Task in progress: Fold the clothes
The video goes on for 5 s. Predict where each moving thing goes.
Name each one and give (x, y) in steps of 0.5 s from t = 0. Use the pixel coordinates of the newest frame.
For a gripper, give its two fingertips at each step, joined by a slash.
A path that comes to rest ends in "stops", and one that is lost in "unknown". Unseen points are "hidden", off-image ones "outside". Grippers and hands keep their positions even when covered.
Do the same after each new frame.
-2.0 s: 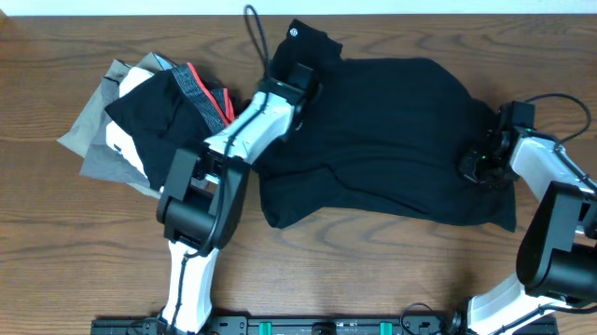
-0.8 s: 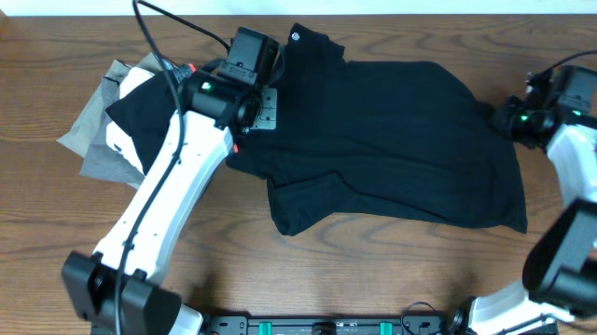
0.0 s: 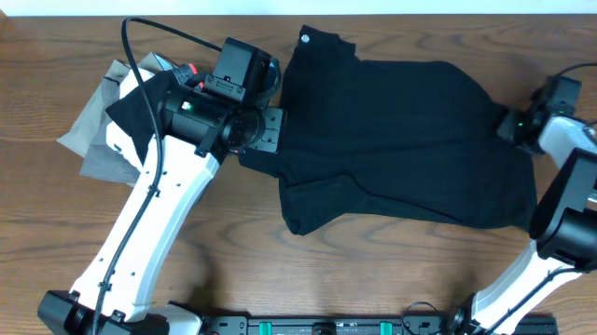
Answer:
black t-shirt: (388, 142) (388, 142) (388, 142) (381, 152) (378, 159) stops
robot's left gripper: (264, 114)/(292, 121) (280, 135)/(306, 145) (313, 189)/(335, 204) (309, 226)/(310, 226) (302, 232)/(304, 234) (297, 236)/(301, 238) (307, 223)/(310, 224) (330, 178)/(333, 180) (331, 172)/(337, 175) (334, 165)/(342, 170) (333, 164)/(343, 171)
robot's right gripper: (513, 135)/(513, 135) (525, 100)/(537, 109) (504, 101)/(521, 113) (485, 119)/(503, 129) (478, 171)/(481, 173) (502, 149)/(512, 157) (525, 91)/(540, 102) (484, 103)/(504, 114) (473, 130)/(473, 130) (456, 134)/(456, 134) (429, 130)/(442, 134)

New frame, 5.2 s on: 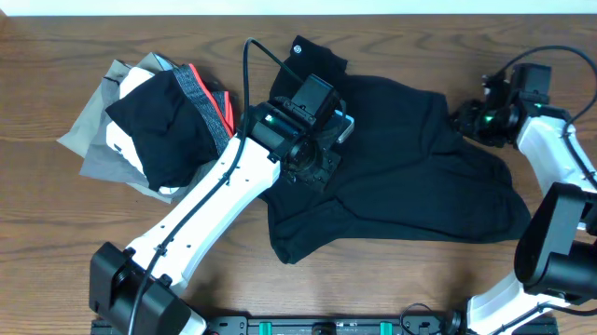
robot's right gripper: (451, 120)/(466, 127) (448, 130)/(450, 132) (498, 87)/(499, 87) (507, 84)/(523, 95) (494, 116)/(511, 132) (489, 102)/(489, 102) (484, 63)/(493, 75) (485, 114)/(491, 123) (494, 70)/(494, 70) (479, 97)/(490, 114) (490, 122)/(499, 134)

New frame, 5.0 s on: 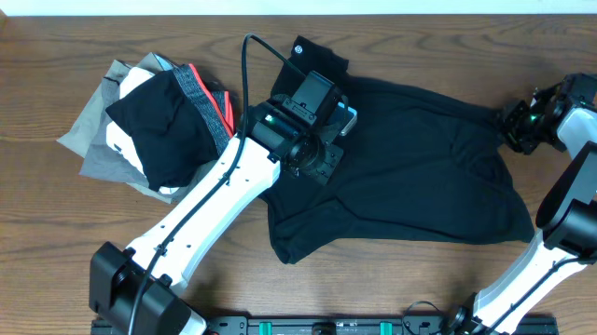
black t-shirt: (383, 159) (384, 157) (384, 157) (384, 157) (384, 157) (384, 149) stops
robot's left gripper: (336, 154)/(347, 162) (337, 153)/(347, 161) (337, 153)/(347, 161) (338, 151)/(349, 159) (338, 151)/(349, 159) (335, 150)/(347, 158) (331, 153)/(344, 162) (282, 155)/(317, 177) (300, 203)/(330, 219) (318, 222)/(346, 239) (315, 222)/(344, 241)
robot's right gripper: (490, 122)/(499, 134) (490, 92)/(490, 93) (506, 87)/(525, 103) (488, 112)/(508, 126) (490, 120)/(490, 120) (491, 49)/(505, 60) (496, 116)/(513, 134) (509, 122)/(536, 146) (505, 182)/(528, 202) (516, 204)/(530, 220) (519, 211)/(519, 211)

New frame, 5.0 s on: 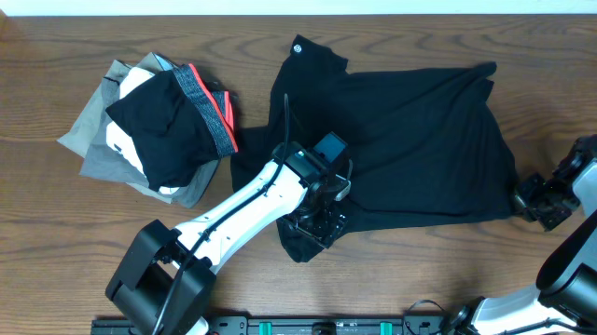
black t-shirt: (383, 147) (386, 147) (390, 146) (392, 147) (394, 150) (395, 153) (396, 154) (396, 154) (396, 154) (379, 161) (366, 169)
robot's left gripper: (315, 222)/(344, 241) (319, 217)/(350, 238) (324, 226)/(348, 241) (319, 248)/(320, 248) (308, 259)/(309, 259) (315, 197)/(318, 198) (297, 223)/(298, 224) (280, 226)/(281, 226) (307, 180)/(308, 181) (270, 215)/(270, 215) (251, 202)/(253, 202)
robot's right gripper: (517, 212)/(517, 212) (562, 184)/(562, 184) (563, 186)/(564, 186) (570, 190)/(571, 191) (563, 176)/(567, 181) (505, 187)/(505, 187) (528, 219)/(528, 219) (537, 179)/(540, 181) (488, 165)/(488, 165) (491, 168)/(491, 168) (493, 128)/(493, 128)

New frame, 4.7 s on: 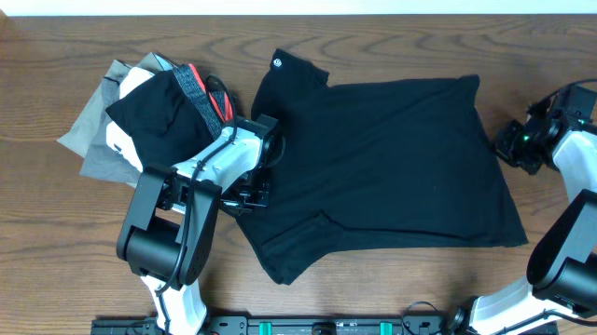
black t-shirt: (365, 167) (368, 171) (374, 175) (388, 181) (387, 178) (395, 166) stops
robot's left gripper: (249, 208)/(250, 208) (254, 196)/(258, 197) (264, 164)/(282, 166) (293, 161)/(311, 165) (293, 165)/(312, 169) (293, 161)/(313, 166) (279, 144)/(304, 152) (287, 197)/(316, 208) (303, 226)/(328, 238) (305, 236)/(327, 245) (317, 247)/(317, 247)
robot's right gripper: (494, 149)/(494, 149) (477, 137)/(477, 137) (517, 188)/(517, 188) (513, 124)/(516, 126) (494, 129)/(494, 129) (494, 85)/(496, 89) (538, 55)/(543, 67) (536, 101)/(552, 120) (498, 147)/(516, 164) (492, 154)/(509, 170) (498, 156)/(514, 170)

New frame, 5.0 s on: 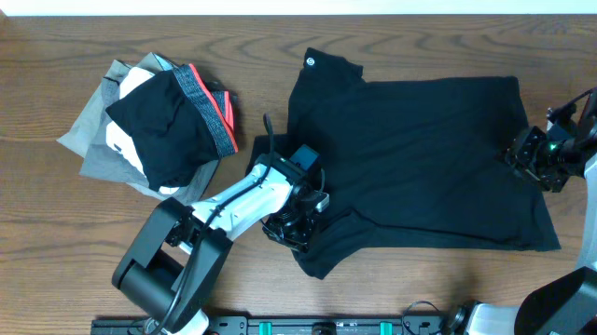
black t-shirt: (396, 164) (396, 161) (396, 158) (396, 158) (396, 156) (394, 147) stops
robot's left gripper: (317, 247)/(317, 247) (307, 207)/(308, 207) (306, 200)/(306, 200) (304, 201)/(305, 202) (303, 203)/(304, 203) (306, 188)/(307, 189) (308, 144)/(309, 145) (290, 121)/(313, 141) (302, 163)/(335, 187) (327, 191)/(342, 204) (305, 178)/(307, 180)
robot's right gripper: (498, 156)/(514, 170) (515, 181)/(534, 200) (514, 230)/(528, 249) (530, 246)/(539, 266) (535, 244)/(535, 244) (563, 207)/(563, 207) (552, 170)/(552, 170) (549, 156)/(553, 168) (539, 160)/(546, 179) (536, 164)/(543, 182) (533, 167)/(540, 185)

